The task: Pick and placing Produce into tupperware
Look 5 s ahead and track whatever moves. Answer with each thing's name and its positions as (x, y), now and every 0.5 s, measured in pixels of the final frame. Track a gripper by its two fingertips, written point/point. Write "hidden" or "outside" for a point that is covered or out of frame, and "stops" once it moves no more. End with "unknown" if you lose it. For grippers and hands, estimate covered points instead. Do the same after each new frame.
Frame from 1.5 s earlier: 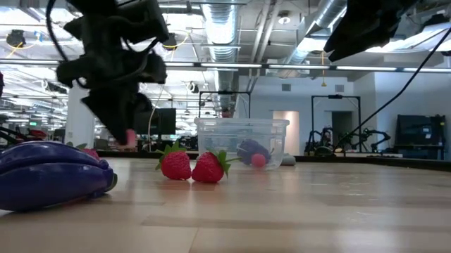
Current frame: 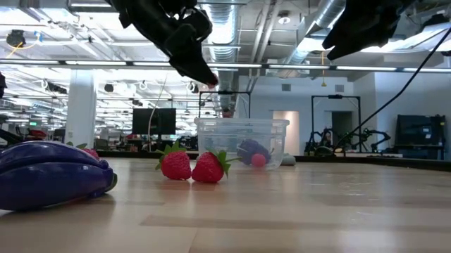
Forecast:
small pink fruit: (211, 82) (216, 92) (220, 103) (224, 128) (225, 157) stops
robot's left gripper: (216, 85)/(217, 84) (223, 112)/(224, 111) (225, 111)/(226, 109) (224, 111)/(226, 109) (223, 107)/(223, 103) (193, 93)/(189, 86) (178, 91)/(173, 84) (146, 98)/(139, 90) (125, 76)/(119, 69) (92, 78)/(88, 70) (89, 73)/(87, 65)
robot's right gripper: (325, 47)/(330, 58) (324, 46)/(329, 57) (324, 47)/(330, 57) (324, 47)/(330, 57) (330, 48)/(334, 60) (431, 35)/(408, 69) outside outside outside outside outside

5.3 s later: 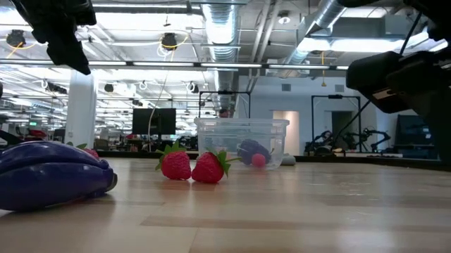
robot's right gripper: outside/(444, 158) outside outside outside outside outside outside outside outside outside outside

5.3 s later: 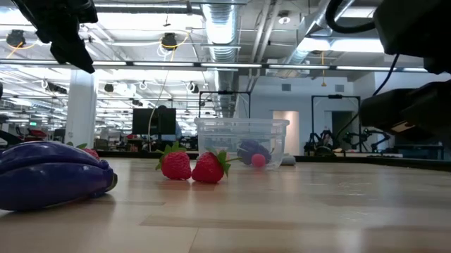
red strawberry: hidden (441, 119) (323, 56) (283, 56) (256, 79) (242, 106) (237, 132) (232, 157) stops
robot's left gripper: (94, 72)/(92, 65) (94, 71)/(92, 65) (95, 71)/(93, 64) (99, 69)/(97, 63) (101, 69)/(100, 63) (101, 69)/(100, 63) (101, 69)/(100, 63) (101, 69)/(100, 63) (117, 53)/(114, 44) (136, 70)/(130, 59) (132, 96)/(118, 80)
robot's right gripper: outside outside/(428, 132) (328, 55)/(320, 69) (281, 59)/(283, 65) (253, 80)/(258, 84) (240, 107)/(245, 111) (239, 107)/(245, 110) (237, 104)/(243, 109) (249, 70)/(251, 79) (320, 47)/(316, 60) (378, 49)/(369, 62)

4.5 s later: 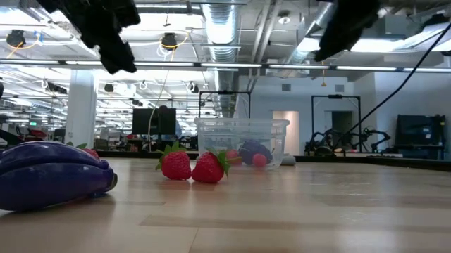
red strawberry: (85, 158) (85, 158) (85, 158) (85, 158) (85, 158) (85, 158) (85, 158) (85, 158) (85, 158) (87, 159) (105, 153)
robot's left gripper: (136, 70)/(130, 59) (132, 96)/(118, 80) (121, 116)/(97, 99) (111, 145)/(84, 135) (105, 158)/(69, 145) (116, 154)/(79, 140) (116, 168)/(78, 155) (107, 172)/(69, 161) (106, 171)/(70, 161) (102, 170)/(77, 163) (115, 167)/(97, 161)
robot's right gripper: (320, 47)/(316, 60) (378, 49)/(369, 62) (403, 50)/(391, 62) stops

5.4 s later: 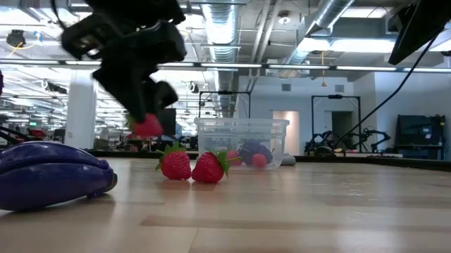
red strawberry: (145, 125) (200, 100) (223, 106) (225, 133) (221, 153) stops
robot's left gripper: (156, 130)/(145, 123) (206, 100)/(202, 96) (225, 105)/(225, 103) (229, 128)/(230, 126) (234, 121)/(236, 119) (221, 97)/(216, 90) (201, 93)/(184, 83) (195, 114)/(167, 108) (191, 143)/(160, 140) (198, 141)/(167, 140) (197, 159)/(166, 159)
robot's right gripper: (403, 50)/(392, 62) (398, 50)/(388, 62) (385, 51)/(379, 61) (383, 52)/(377, 62) (383, 52)/(378, 62) (383, 52)/(377, 62) (377, 52)/(373, 60) (370, 54)/(368, 62) (366, 49)/(365, 59) stops

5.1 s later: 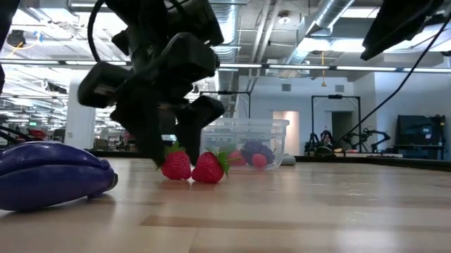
red strawberry: (175, 163) (175, 163) (175, 163) (179, 158) (185, 149) (191, 141) (211, 110) (217, 97) (223, 94) (226, 96) (228, 101)
robot's left gripper: (196, 164)/(164, 164) (193, 173)/(161, 174) (200, 169)/(169, 168) (197, 169)/(171, 168) (193, 168)/(175, 168) (200, 154)/(186, 152) (223, 114)/(212, 110) (228, 98)/(219, 95) (231, 95)/(224, 92) (239, 95)/(235, 93) (234, 103)/(231, 102)

